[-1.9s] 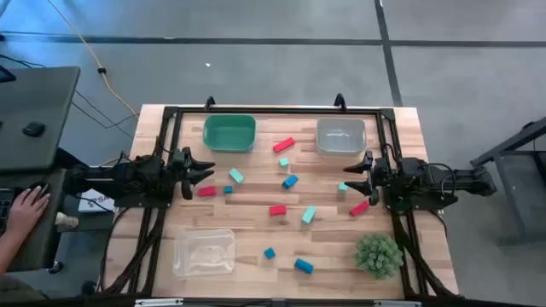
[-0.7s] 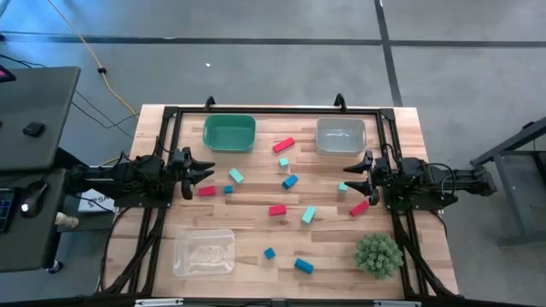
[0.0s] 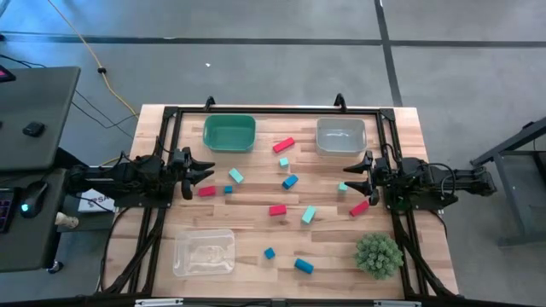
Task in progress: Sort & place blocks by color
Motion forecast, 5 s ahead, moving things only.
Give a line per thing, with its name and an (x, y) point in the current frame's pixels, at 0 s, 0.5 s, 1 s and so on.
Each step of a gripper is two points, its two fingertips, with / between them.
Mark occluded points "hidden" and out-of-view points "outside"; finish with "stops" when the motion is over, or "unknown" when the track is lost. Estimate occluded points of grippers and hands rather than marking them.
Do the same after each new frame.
robot's right gripper: (344, 183)/(342, 171) (344, 183)/(342, 171) (344, 183)/(342, 171) (344, 183)/(342, 171) (343, 182)/(342, 170) (343, 180)/(343, 168) (343, 180)/(343, 168) (348, 176)/(347, 162) (354, 164)/(357, 153) (345, 171)/(353, 166) (338, 177)/(350, 175)

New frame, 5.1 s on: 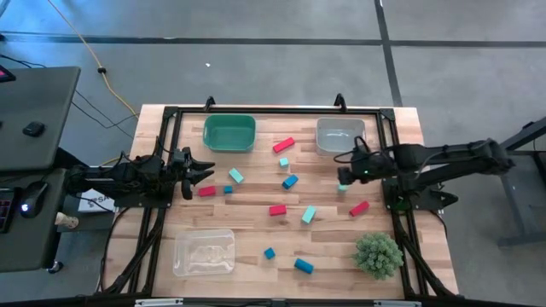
robot's right gripper: (338, 178)/(350, 177) (339, 183)/(353, 182) (337, 186)/(352, 185) (336, 188)/(350, 187) (338, 188)/(346, 187) (330, 185)/(336, 184) (314, 160)/(319, 157) (321, 124)/(327, 121) (334, 128)/(340, 126) (334, 141)/(339, 140) (333, 142)/(339, 142)

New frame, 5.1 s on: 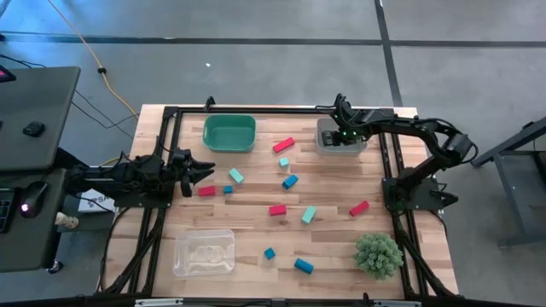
robot's left gripper: (214, 168)/(214, 171) (214, 165)/(214, 168) (212, 157)/(213, 162) (210, 154)/(210, 158) (207, 147)/(207, 153) (221, 161)/(224, 168) (229, 174)/(232, 182) (228, 185)/(230, 192) stops
robot's right gripper: (333, 142)/(338, 142) (331, 143)/(340, 142) (327, 139)/(336, 138) (328, 126)/(338, 124) (319, 111)/(328, 108) (314, 104)/(323, 101) stops

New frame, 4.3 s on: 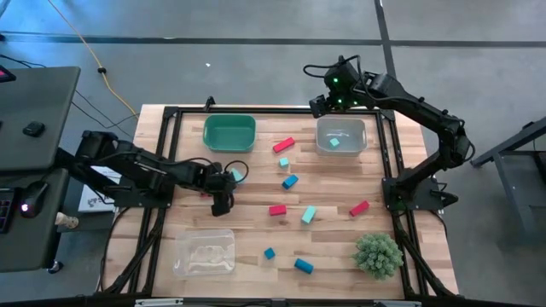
robot's left gripper: (229, 189)/(230, 197) (229, 188)/(230, 194) (231, 189)/(231, 191) (231, 190)/(231, 190) (238, 192)/(239, 192) (251, 169)/(251, 169) (248, 139)/(248, 139) (236, 134)/(236, 134) (235, 140)/(235, 140) stops
robot's right gripper: (316, 105)/(326, 101) (316, 105)/(326, 101) (316, 105)/(326, 101) (316, 105)/(326, 101) (316, 105)/(326, 101) (316, 105)/(326, 101) (315, 105)/(325, 100) (317, 99)/(326, 93) (318, 98)/(327, 92) (321, 103)/(330, 97) (320, 115)/(328, 109)

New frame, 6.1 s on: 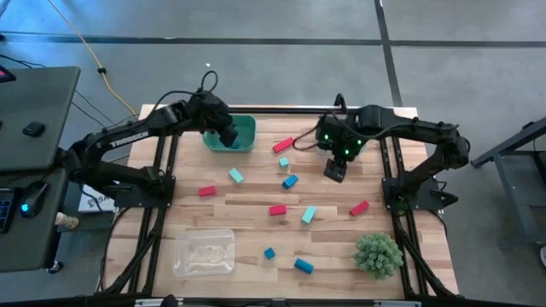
long red block: (359, 208) (359, 208) (359, 208) (359, 208) (359, 208) (359, 208) hidden hidden hidden hidden (278, 188)
robot's left gripper: (232, 121)/(235, 125) (228, 123)/(231, 127) (228, 123)/(231, 127) (228, 123)/(231, 127) (228, 123)/(231, 126) (228, 123)/(231, 126) (228, 123)/(231, 126) (228, 123)/(231, 126) (228, 123)/(231, 126) (232, 129)/(235, 132) (240, 144)/(241, 148)
robot's right gripper: (330, 172)/(335, 162) (340, 190)/(341, 175) (354, 205)/(351, 191) (354, 215)/(350, 202) (362, 213)/(358, 201) (364, 213)/(360, 201) (366, 212)/(363, 203) (362, 210)/(361, 206) (346, 212)/(346, 207) (316, 200)/(317, 196) (287, 194)/(288, 189)

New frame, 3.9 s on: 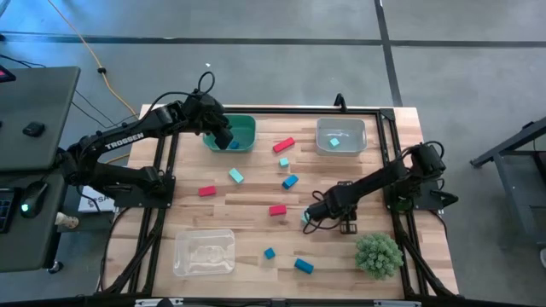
long red block: hidden hidden hidden (274, 193) (270, 198) (268, 205) (267, 214) (264, 217) stops
robot's left gripper: (228, 123)/(231, 126) (230, 126)/(233, 129) (238, 140)/(239, 144) (248, 162)/(247, 167) (253, 183)/(250, 189) (253, 194)/(249, 200) (250, 202)/(246, 208) (252, 212)/(248, 217) (259, 214)/(256, 219) stops
robot's right gripper: (350, 212)/(350, 208) (322, 204)/(322, 199) (292, 193)/(294, 189) (276, 200)/(277, 195) (271, 205)/(271, 200) (272, 215)/(272, 211) (272, 226)/(271, 223) (266, 227)/(265, 224) stops

